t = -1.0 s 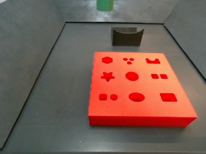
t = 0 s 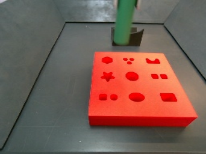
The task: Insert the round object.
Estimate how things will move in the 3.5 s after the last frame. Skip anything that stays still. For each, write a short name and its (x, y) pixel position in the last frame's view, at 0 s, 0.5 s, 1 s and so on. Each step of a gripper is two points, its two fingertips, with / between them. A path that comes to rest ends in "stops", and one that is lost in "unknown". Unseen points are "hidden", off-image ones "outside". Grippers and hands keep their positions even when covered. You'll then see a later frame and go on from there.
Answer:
green cylinder: (125, 17) (138, 26) (148, 37) (146, 50) (140, 57) (136, 60) (133, 63) (134, 68)
gripper: (136, 8)/(116, 8) (154, 19)/(135, 21) (157, 30)/(138, 32) (155, 50)/(138, 51) (148, 52)/(132, 52) (145, 56)/(129, 56) (140, 58)/(124, 58) (142, 69)/(127, 69)

